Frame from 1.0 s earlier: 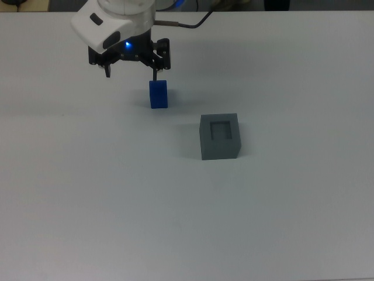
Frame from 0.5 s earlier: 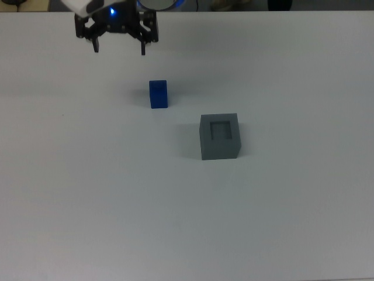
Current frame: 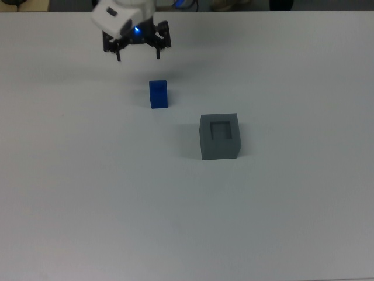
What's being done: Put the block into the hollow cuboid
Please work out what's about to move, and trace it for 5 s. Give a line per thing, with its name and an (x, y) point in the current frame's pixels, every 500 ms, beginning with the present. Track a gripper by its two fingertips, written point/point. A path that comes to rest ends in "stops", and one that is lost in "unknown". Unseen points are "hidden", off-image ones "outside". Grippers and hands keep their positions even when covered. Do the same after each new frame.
blue block: (158, 94) (158, 94) (163, 95) (176, 91) (202, 101) (225, 122) (228, 123) (224, 123) (215, 126) (203, 131) (203, 131)
black robot gripper: (119, 61)/(158, 59) (136, 83)/(172, 78) (151, 90)/(173, 87) (163, 87)/(185, 83) (188, 98)/(211, 93) (213, 119)/(235, 113) (216, 120)/(238, 113) (211, 121)/(233, 115) (203, 120)/(231, 112) (186, 112)/(228, 103) (141, 89)/(186, 85)

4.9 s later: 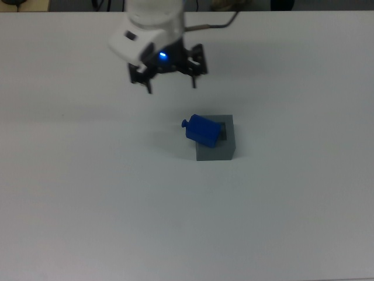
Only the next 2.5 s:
black robot gripper: (150, 93)/(195, 88) (84, 67)/(131, 70) (59, 60)/(106, 67) (47, 58)/(94, 67) (53, 61)/(100, 69) (87, 74)/(133, 78)

